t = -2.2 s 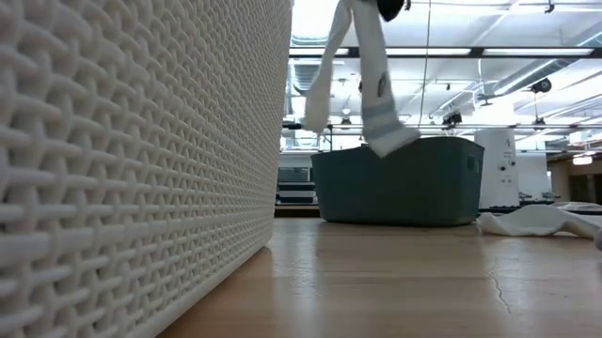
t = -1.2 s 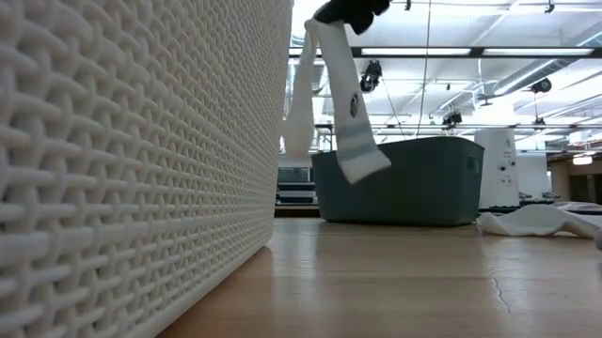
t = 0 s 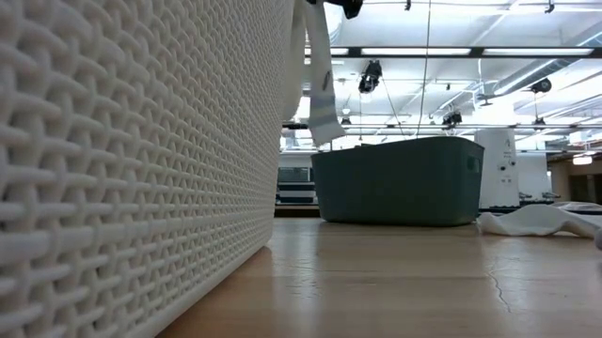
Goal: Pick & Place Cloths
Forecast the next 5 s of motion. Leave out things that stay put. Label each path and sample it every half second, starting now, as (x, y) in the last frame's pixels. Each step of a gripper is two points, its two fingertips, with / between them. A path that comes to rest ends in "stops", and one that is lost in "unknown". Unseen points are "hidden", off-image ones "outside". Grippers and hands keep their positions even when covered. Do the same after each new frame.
plain white sock: (544, 222) (544, 222) (544, 222) (544, 222) (544, 222) (544, 222) (544, 222) (518, 192) (455, 116) (391, 40) (375, 34)
left gripper: outside (311, 24)/(309, 22) outside outside outside outside outside outside outside (329, 15)/(326, 18) (356, 9)/(354, 14)
right gripper: (305, 0)/(309, 1) (307, 1)/(311, 1) (336, 8)/(340, 11) (373, 0)/(378, 1) (406, 36)/(411, 36) (467, 103)/(472, 102) (534, 178)/(540, 176) (575, 223)/(581, 220) outside outside outside

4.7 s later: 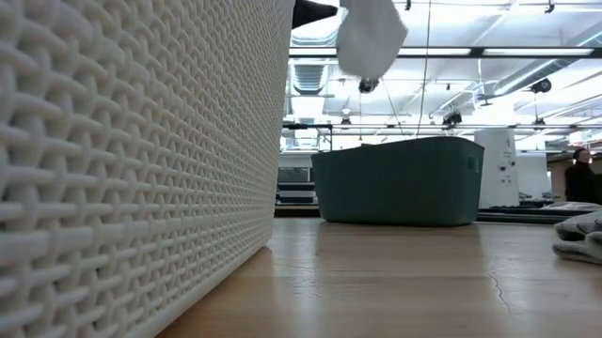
plain white sock: (371, 26) (378, 39) (367, 44) (369, 51) (357, 39) (345, 36) hidden hidden hidden hidden hidden
left gripper: (338, 9)/(335, 14) (369, 8)/(367, 13) (346, 11)/(344, 15) outside outside outside outside outside outside outside outside
right gripper: outside outside outside outside outside outside outside outside (403, 82)/(409, 85) (472, 124)/(443, 104) (554, 192)/(526, 177)

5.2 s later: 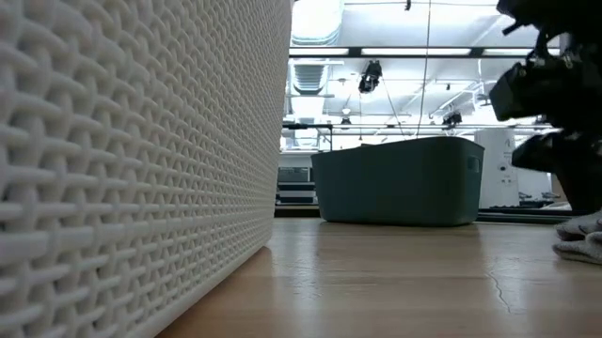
grey patterned sock: (591, 238) (579, 236) (391, 92) (329, 20) (312, 15) (303, 12) (310, 12) (290, 27) hidden hidden hidden
left gripper: outside outside outside outside outside outside (333, 7)/(330, 12) (291, 23)/(288, 28) outside outside outside
right gripper: (584, 223)/(569, 220) (575, 222)/(567, 219) (424, 40)/(418, 32) outside outside outside (352, 7)/(368, 3) (358, 23)/(362, 28) (358, 37)/(363, 41) (357, 40)/(362, 46) (356, 44)/(360, 51)

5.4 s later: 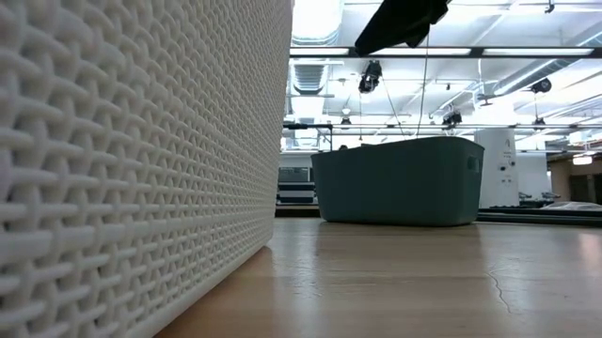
right gripper: (355, 47)/(359, 55) (355, 47)/(359, 55) (355, 49)/(360, 57) (359, 63)/(363, 69) (369, 88)/(373, 93) (366, 85)/(370, 90) (359, 76)/(364, 82) stops

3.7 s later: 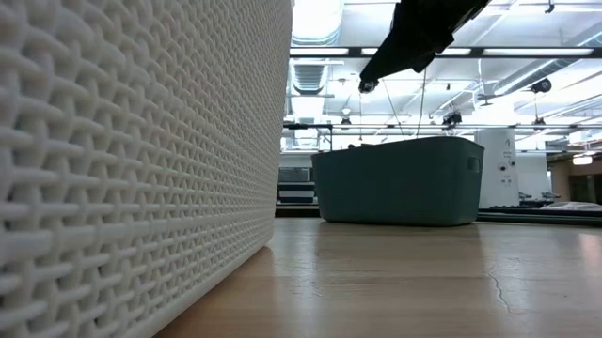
right gripper: (359, 76)/(364, 82) (359, 75)/(363, 81) (358, 75)/(363, 80) (358, 76)/(363, 82) (359, 83)/(364, 89) (359, 85)/(364, 91) (359, 84)/(364, 89) (358, 80)/(363, 85) (358, 80)/(363, 85) (364, 62)/(369, 69) outside

